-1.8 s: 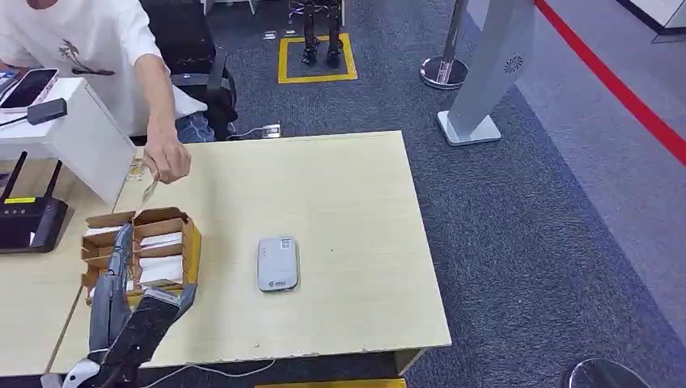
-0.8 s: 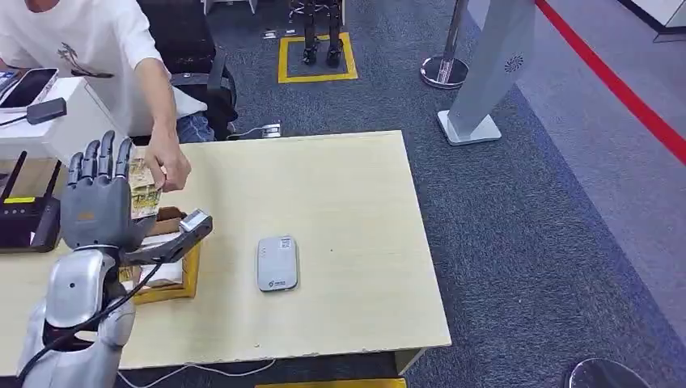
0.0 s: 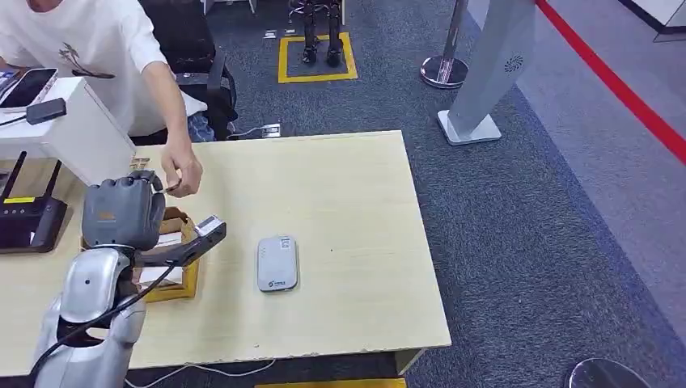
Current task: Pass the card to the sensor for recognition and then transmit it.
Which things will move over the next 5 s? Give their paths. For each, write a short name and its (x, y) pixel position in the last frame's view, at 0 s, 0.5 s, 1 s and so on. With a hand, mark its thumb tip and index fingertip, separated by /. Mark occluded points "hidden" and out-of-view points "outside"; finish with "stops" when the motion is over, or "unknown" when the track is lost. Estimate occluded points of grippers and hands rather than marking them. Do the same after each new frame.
yellow printed card: (150, 195) (197, 205) (236, 217) (243, 234) (248, 246) (254, 251) (265, 259) (268, 264) (268, 263) (195, 201) (128, 152)
left robot hand: (160, 195)/(156, 180) (203, 206)/(201, 191) (240, 218)/(238, 203) (251, 236)/(248, 220) (258, 248)/(255, 232) (262, 253)/(260, 238) (270, 262)/(269, 248) (274, 266)/(273, 252) (274, 265)/(273, 251) (204, 203)/(201, 189) (136, 155)/(131, 141)
human hand on the right: (171, 187)/(177, 194) (153, 173)/(158, 181) (138, 163)/(144, 171) (138, 162)/(143, 171) (137, 162)/(142, 171) (136, 162)/(140, 172) (136, 161)/(140, 173) (136, 162)/(141, 174) (136, 163)/(141, 173) (138, 146)/(149, 167) (133, 137)/(145, 162)

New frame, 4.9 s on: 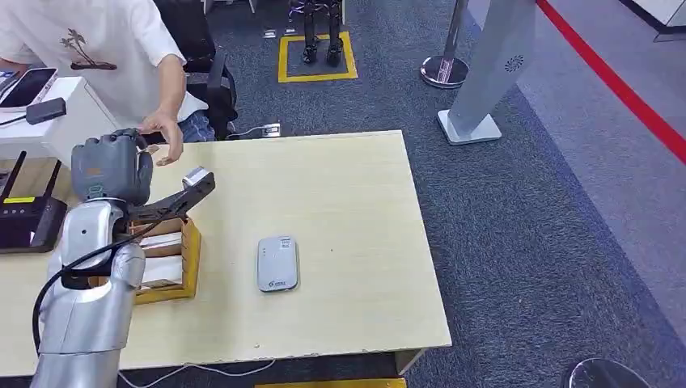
yellow printed card: (137, 151) (101, 152) (108, 148) (136, 152) (140, 164) stops
left robot hand: (147, 154)/(143, 139) (101, 159)/(97, 143) (103, 165)/(88, 128) (118, 178)/(77, 105) (135, 213)/(102, 143) (148, 272)/(133, 205) (144, 317)/(139, 245) (141, 330)/(143, 257) (148, 317)/(154, 249) (158, 314)/(163, 248) (157, 317)/(162, 250)
human hand on the right: (139, 133)/(155, 163) (113, 148)/(110, 157) (107, 140)/(105, 150) (136, 140)/(139, 147) (146, 152)/(153, 157) (141, 155)/(148, 162) (138, 157)/(143, 166) stops

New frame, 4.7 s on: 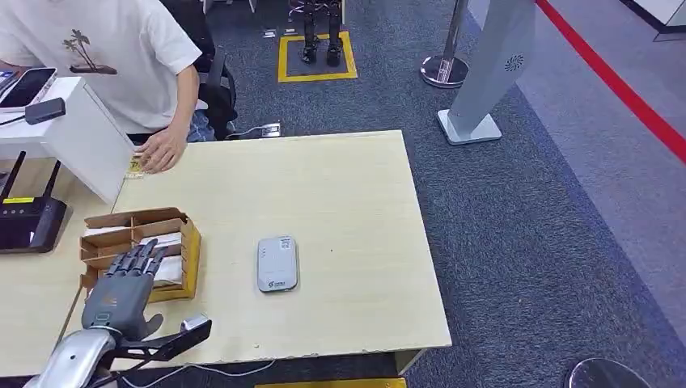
tan card: hidden hidden hidden hidden hidden (159, 273) (159, 273) (136, 257) (99, 230) (42, 178) (68, 148)
left robot hand: (160, 316)/(165, 250) (155, 318)/(160, 251) (152, 317)/(156, 250) (157, 304)/(159, 241) (161, 294)/(161, 245) (162, 282)/(162, 256) (162, 277)/(163, 263) (138, 261)/(138, 247) (98, 235)/(98, 220) (44, 184)/(41, 170) (70, 153)/(67, 139)
human hand on the right: (138, 151)/(140, 165) (138, 152)/(142, 165) (139, 152)/(143, 165) (140, 152)/(144, 165) (141, 152)/(144, 165) (141, 152)/(145, 165) (141, 152)/(145, 165) (141, 152)/(145, 165) (141, 152)/(145, 165) (130, 141)/(133, 157) (134, 128)/(135, 143)

